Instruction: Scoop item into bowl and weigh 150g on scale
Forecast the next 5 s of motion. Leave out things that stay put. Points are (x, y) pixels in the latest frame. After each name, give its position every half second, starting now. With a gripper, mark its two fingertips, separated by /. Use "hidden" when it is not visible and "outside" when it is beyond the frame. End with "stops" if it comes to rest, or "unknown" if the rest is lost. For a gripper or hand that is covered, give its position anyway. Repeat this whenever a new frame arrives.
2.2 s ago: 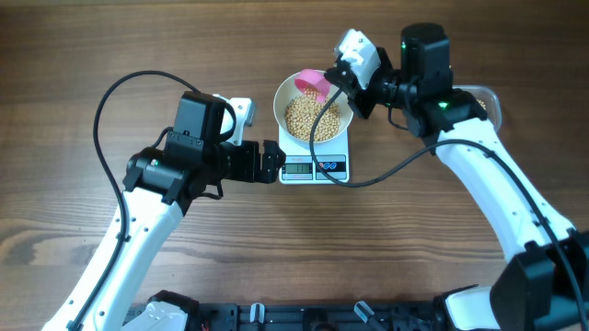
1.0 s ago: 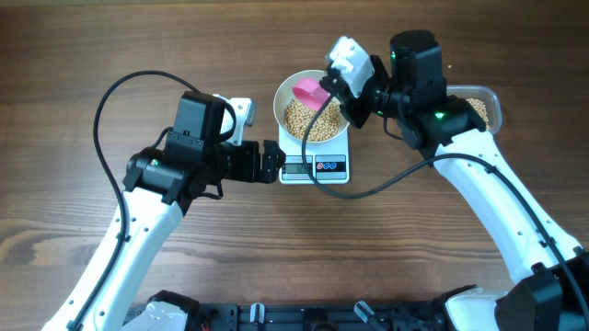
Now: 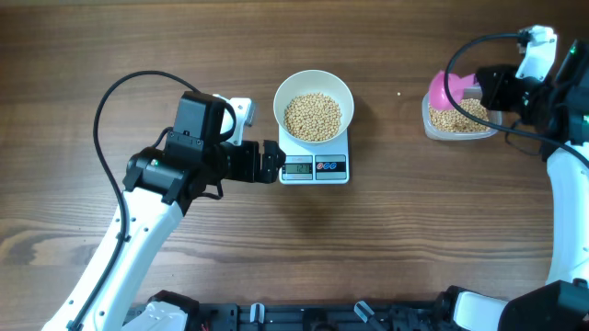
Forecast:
pink scoop: (451, 88) (455, 96) (458, 103) (462, 110) (459, 111) (458, 109) (465, 103) (472, 96) (412, 82) (357, 75) (325, 79)
robot's right gripper: (480, 74)/(480, 74) (487, 93)/(487, 93) (479, 93)/(479, 93) (468, 93)/(468, 93) (471, 93)/(472, 93) (490, 94)/(490, 94) (510, 94)/(510, 95) (518, 89)/(518, 89) (472, 70)/(472, 70) (386, 56)/(386, 56) (349, 58)/(349, 57)

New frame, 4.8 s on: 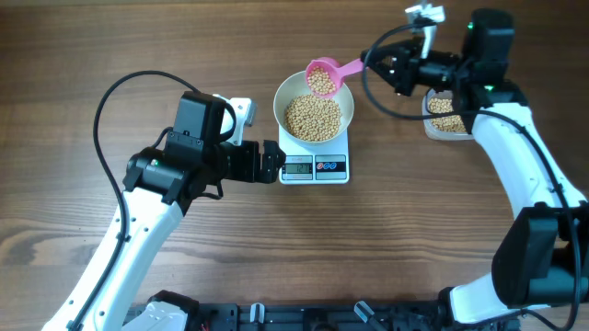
pink scoop: (329, 76) (320, 83) (314, 87) (313, 86) (313, 84) (316, 81) (333, 68) (394, 65) (458, 92) (464, 110) (460, 112)
robot's right gripper: (362, 57)/(362, 57) (332, 69)/(333, 69) (327, 69)/(328, 69) (324, 76)/(324, 76) (316, 79)/(316, 79) (318, 76)/(318, 76) (320, 70)/(320, 70) (420, 34)/(420, 34) (475, 78)/(476, 78) (470, 91)/(471, 91) (461, 91)/(462, 91)

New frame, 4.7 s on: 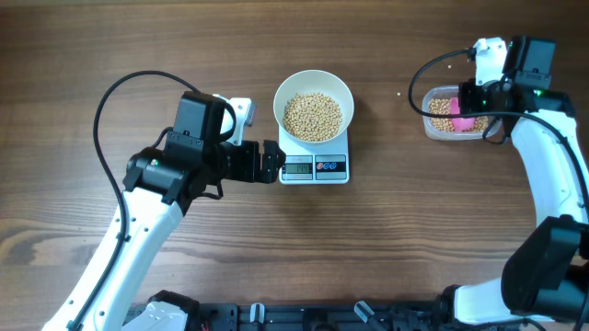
pink scoop: (461, 112) (460, 112) (459, 111) (459, 106) (460, 97) (462, 87) (415, 70) (358, 76) (330, 78) (325, 76) (323, 77)
robot's right gripper: (468, 92)/(468, 92) (460, 91)/(460, 91) (464, 91)/(465, 91) (494, 97)/(494, 97) (521, 96)/(521, 96) (520, 85)/(520, 85) (457, 54)/(457, 54) (394, 56)/(394, 56) (355, 58)/(355, 58) (349, 57)/(350, 57) (344, 58)/(345, 58)

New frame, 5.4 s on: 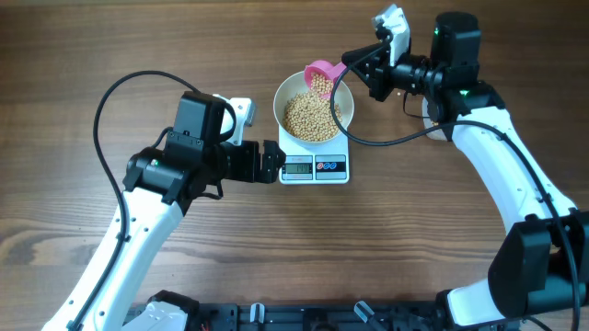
pink scoop: (324, 77) (324, 77) (324, 77) (325, 67) (381, 50) (442, 56) (465, 82) (477, 98) (478, 106) (467, 94) (454, 69)
robot's right gripper: (345, 58)/(345, 58) (345, 58)/(345, 58) (345, 58)/(345, 58) (346, 50)/(346, 50) (412, 25)/(412, 25) (493, 48)/(494, 48) (501, 61)/(501, 61) (501, 83)/(501, 83) (471, 79)/(472, 79) (465, 87)/(466, 87) (473, 55)/(473, 55)

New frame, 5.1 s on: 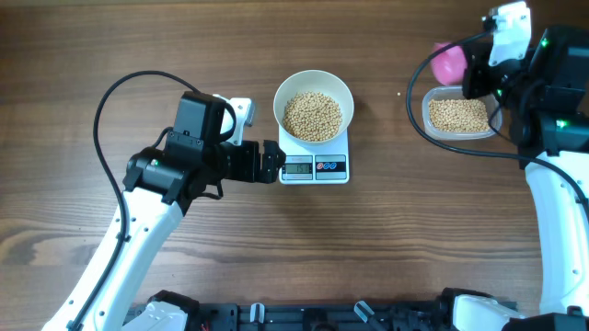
pink scoop: (452, 63) (364, 64) (322, 81) (322, 89) (322, 99) (318, 99) (325, 84) (337, 72) (335, 59) (344, 52) (346, 51)
robot's right gripper: (463, 45)/(463, 44) (392, 44)/(392, 44) (336, 64)/(336, 64) (333, 70)/(333, 70) (332, 81)/(332, 81) (331, 85)/(331, 85) (351, 62)/(351, 62) (368, 53)/(368, 53) (369, 41)/(369, 41) (383, 33)/(383, 33) (383, 33)/(383, 33)

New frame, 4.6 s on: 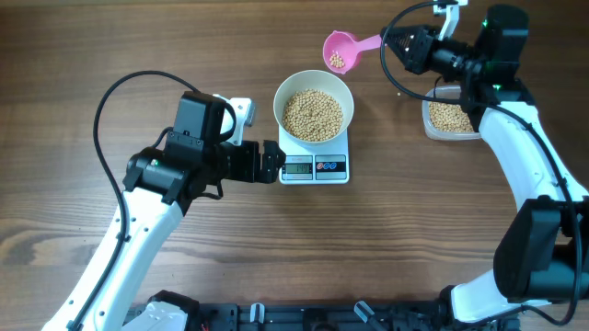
pink scoop: (346, 51) (346, 51) (346, 51) (348, 47) (341, 56) (332, 68) (322, 80) (321, 77) (324, 81) (323, 84) (319, 81)
robot's right gripper: (383, 33)/(383, 33) (383, 33)/(383, 33) (383, 34)/(383, 33) (383, 30)/(383, 30) (361, 40)/(361, 40) (352, 56)/(352, 56) (337, 66)/(337, 65) (338, 61)/(339, 61) (339, 56)/(339, 56) (337, 64)/(337, 64) (334, 58)/(335, 58)

